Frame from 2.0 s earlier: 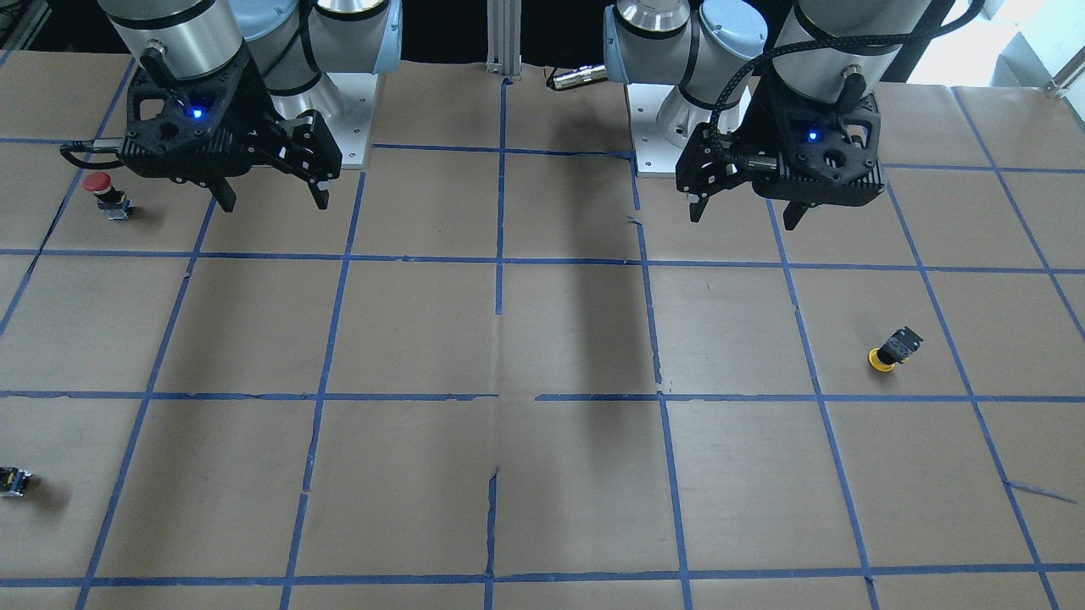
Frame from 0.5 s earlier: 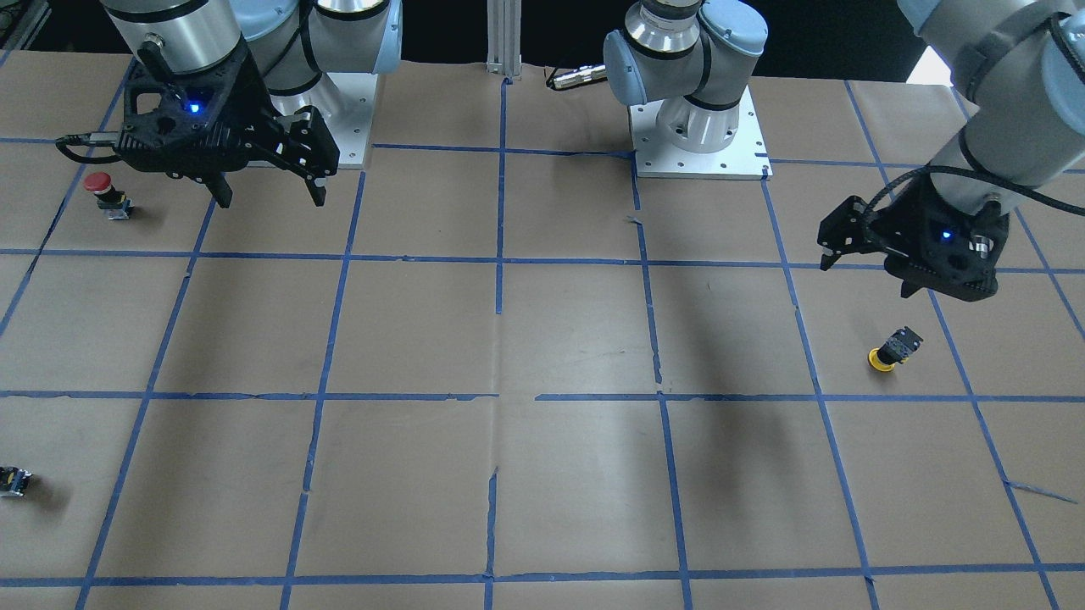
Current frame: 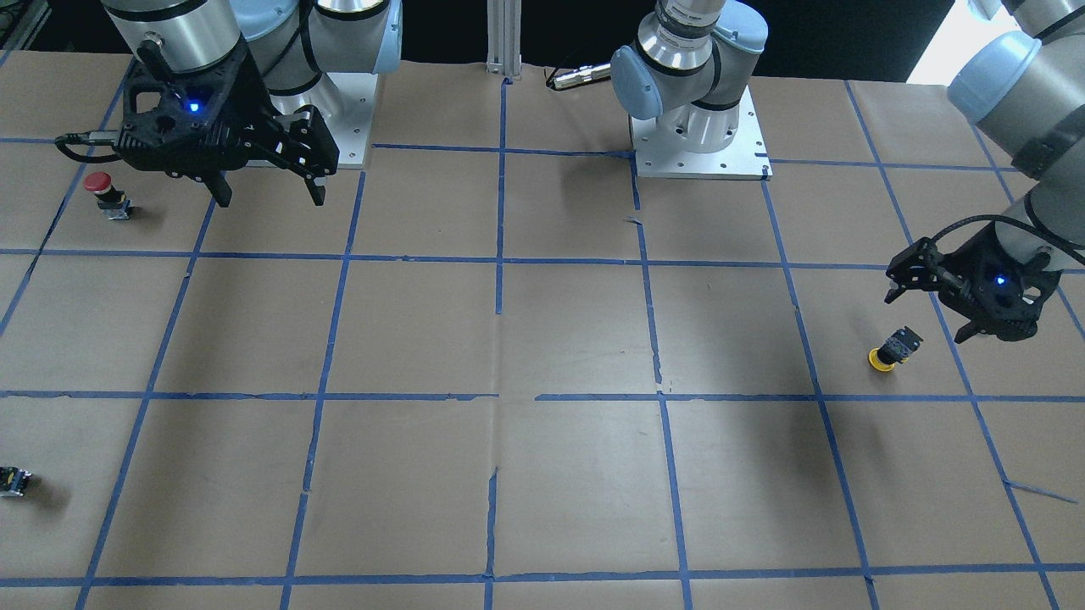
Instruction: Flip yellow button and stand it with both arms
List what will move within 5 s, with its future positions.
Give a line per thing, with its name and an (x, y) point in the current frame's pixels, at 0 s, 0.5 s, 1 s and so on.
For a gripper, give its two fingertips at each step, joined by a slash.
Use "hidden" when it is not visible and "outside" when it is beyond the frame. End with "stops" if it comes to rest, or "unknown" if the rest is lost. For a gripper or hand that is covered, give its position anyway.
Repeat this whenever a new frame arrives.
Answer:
yellow push button: (893, 351) (893, 351) (893, 351) (893, 351) (872, 346) (826, 336) (778, 324) (651, 254) (534, 187) (503, 144) (472, 101)
robot's left gripper: (953, 334)/(888, 299) (966, 360)/(909, 318) (944, 362)/(892, 321) (929, 366)/(880, 328) (911, 359)/(888, 342) (894, 358)/(873, 340) (793, 333)/(774, 312) (655, 266)/(636, 239) (549, 195)/(533, 161) (487, 121)/(475, 81) (462, 90)/(454, 46)
robot's right gripper: (317, 200)/(232, 201) (317, 200)/(232, 201) (317, 200)/(232, 202) (316, 200)/(231, 201) (316, 200)/(231, 201) (317, 200)/(232, 201) (317, 200)/(232, 201) (313, 200)/(226, 201) (275, 207)/(201, 207) (280, 176)/(250, 185) (328, 95)/(343, 126)

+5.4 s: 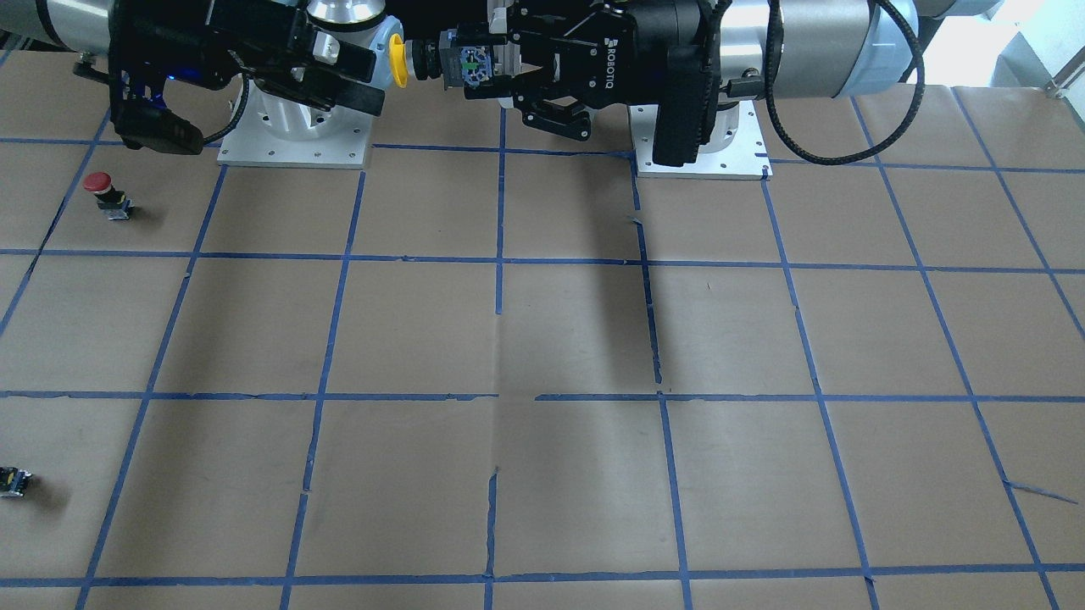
yellow push button: (444, 63) (444, 61) (443, 59) (442, 56) (442, 56) (402, 88) (359, 124) (297, 156) (214, 185) (131, 214) (66, 245)
robot's left gripper: (460, 86)/(453, 40) (461, 87)/(453, 41) (460, 84)/(453, 37) (459, 79)/(451, 32) (460, 82)/(451, 33) (483, 107)/(463, 9) (538, 169)/(500, 97) (609, 218)/(559, 169) (720, 248)/(648, 224) (769, 239)/(690, 225) (779, 238)/(697, 221)
robot's right gripper: (373, 70)/(383, 102) (409, 51)/(410, 86) (416, 45)/(417, 79) (415, 45)/(419, 73) (415, 51)/(418, 73) (411, 50)/(414, 72) (343, 97)/(340, 118) (294, 168)/(271, 182) (263, 206)/(233, 221) (162, 212)/(133, 231) (66, 238)/(42, 259)

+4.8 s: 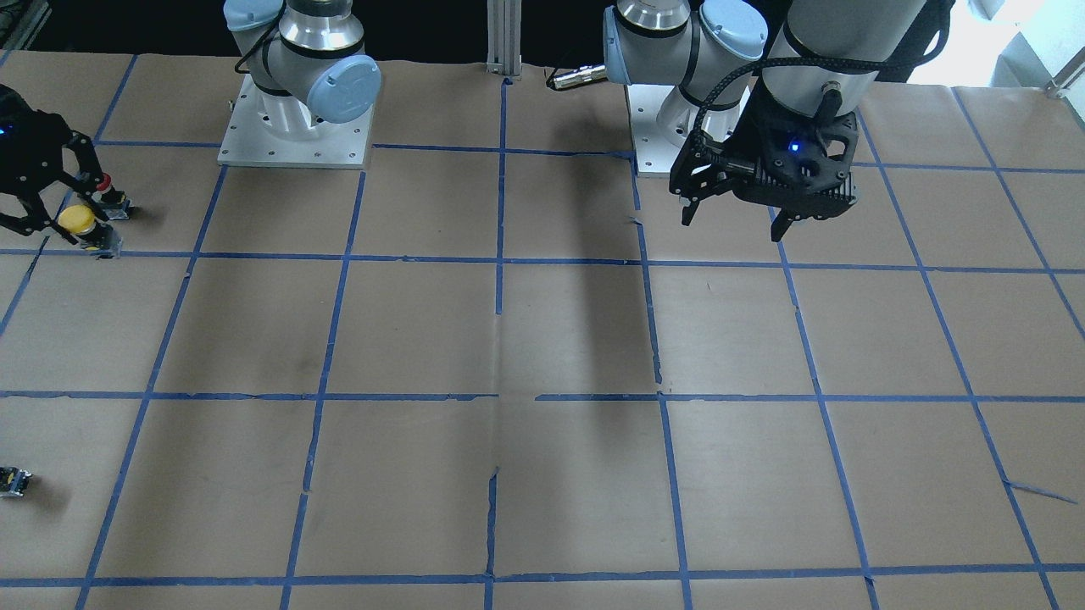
yellow push button: (88, 229) (43, 263) (46, 286) (54, 307) stops
robot's right gripper: (107, 221)/(79, 242) (49, 250)/(35, 272) (50, 264)/(51, 282) (58, 286)/(60, 304) (45, 277)/(40, 315) outside outside (102, 168)/(45, 238) (247, 144)/(181, 203) (310, 140)/(233, 182) (297, 168)/(205, 181)

